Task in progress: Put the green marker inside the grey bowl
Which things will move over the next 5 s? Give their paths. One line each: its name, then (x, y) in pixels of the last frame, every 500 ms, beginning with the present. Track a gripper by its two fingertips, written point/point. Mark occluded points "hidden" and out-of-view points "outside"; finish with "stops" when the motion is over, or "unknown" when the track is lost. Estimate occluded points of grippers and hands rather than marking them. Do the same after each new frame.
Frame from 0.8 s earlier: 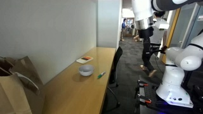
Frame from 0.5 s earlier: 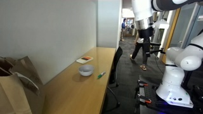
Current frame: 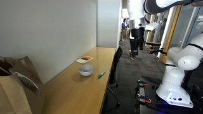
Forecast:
green marker: (101, 75) (101, 75) (101, 75) (101, 75) (101, 75) (101, 75) (101, 75) (100, 74) (100, 68) (97, 64) (91, 65)
gripper: (141, 50)/(136, 55) (125, 58)/(117, 60) (112, 65)/(103, 64) (107, 70)/(99, 68) (107, 72)/(100, 70) (107, 73)/(101, 71) (106, 74)/(102, 73) (103, 74)/(102, 73) (102, 67)/(101, 67) (99, 62)/(98, 62) (93, 64)/(92, 64)

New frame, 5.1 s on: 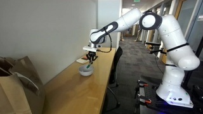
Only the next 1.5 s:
green marker: (89, 65) (87, 71) stops
gripper: (92, 64)/(90, 63) (92, 63)/(87, 62) (94, 61)/(86, 60) (102, 57)/(93, 57)

